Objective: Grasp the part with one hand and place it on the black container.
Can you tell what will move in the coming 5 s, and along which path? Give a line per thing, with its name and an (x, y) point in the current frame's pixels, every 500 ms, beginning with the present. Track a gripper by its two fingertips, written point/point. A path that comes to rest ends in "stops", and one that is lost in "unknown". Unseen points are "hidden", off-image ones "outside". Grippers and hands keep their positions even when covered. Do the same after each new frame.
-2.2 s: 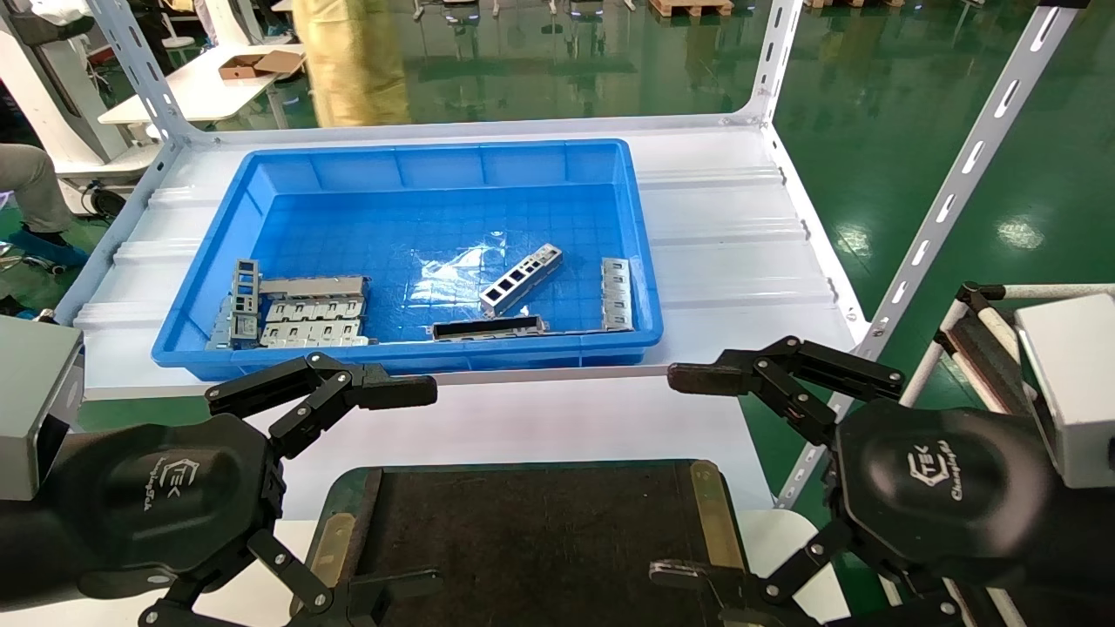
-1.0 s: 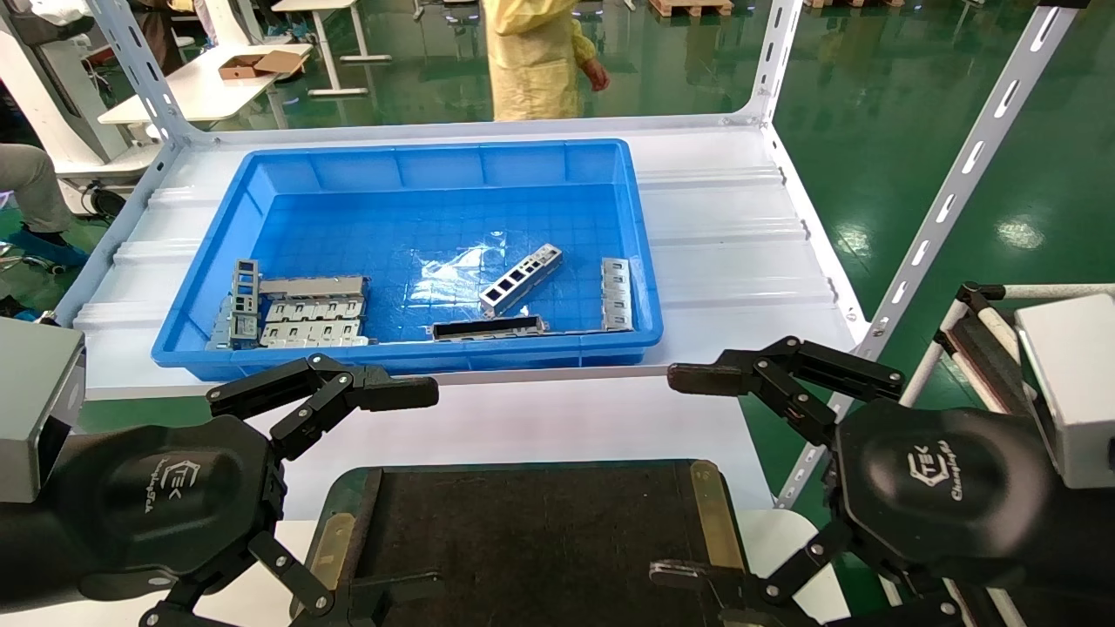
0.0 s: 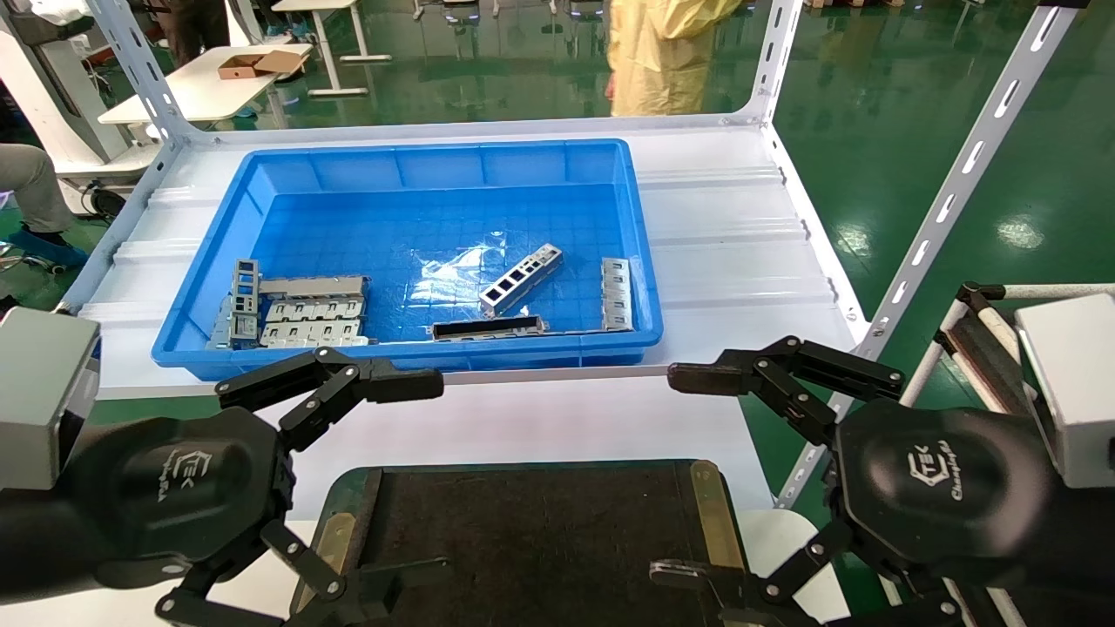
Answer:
silver metal bracket with square holes: (521, 279) (521, 279) (521, 279) (521, 279) (521, 279) (521, 279) (521, 280) (525, 283) (541, 265) (570, 212) (584, 247)
robot's left gripper: (412, 530)/(409, 381) (446, 434)/(425, 316) (476, 306)/(440, 230) (513, 263)/(472, 209) (538, 268)/(496, 221) (536, 277)/(494, 236) (532, 286)/(498, 255) (528, 284)/(512, 270) (538, 266)/(529, 258) (560, 195)/(549, 187) (570, 215)/(561, 204)
robot's right gripper: (705, 546)/(707, 395) (705, 546)/(707, 395) (705, 546)/(707, 395) (705, 546)/(707, 395) (705, 546)/(707, 395) (702, 542)/(704, 397) (689, 521)/(692, 411) (676, 485)/(678, 437) (674, 466)/(675, 455) stops

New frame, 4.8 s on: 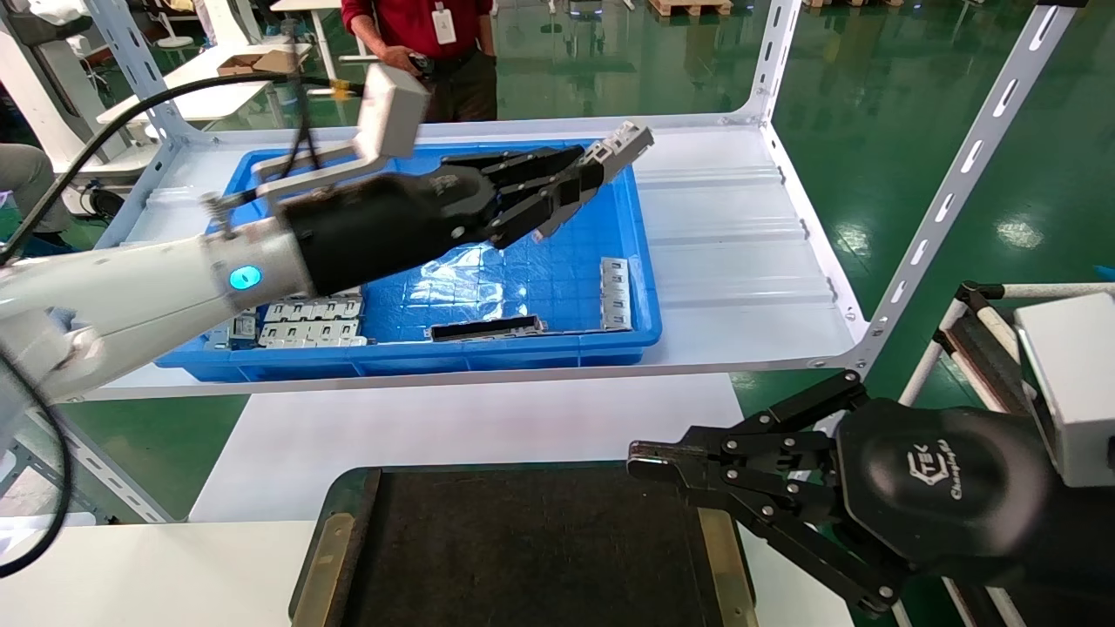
silver metal bracket with square holes: (591, 181) (575, 347) (559, 532) (489, 567) (459, 560) (463, 532) (465, 531) (467, 538) stops
robot's left gripper: (573, 183)/(564, 173) (552, 313)/(546, 300) (530, 501)/(525, 485) (474, 545)/(465, 539) (445, 544)/(435, 543) (448, 521)/(437, 522) (448, 527)/(438, 529) (447, 532)/(437, 534) (454, 530)/(439, 533) (468, 518)/(436, 519) (470, 528)/(428, 514)
robot's right gripper: (674, 464)/(675, 456) (674, 464)/(675, 456) (674, 464)/(675, 456) (674, 464)/(675, 456) (674, 464)/(675, 456) (674, 464)/(675, 456) (674, 464)/(675, 456) (674, 464)/(675, 456) (675, 473)/(676, 448) (681, 503)/(684, 423) (698, 535)/(700, 401)

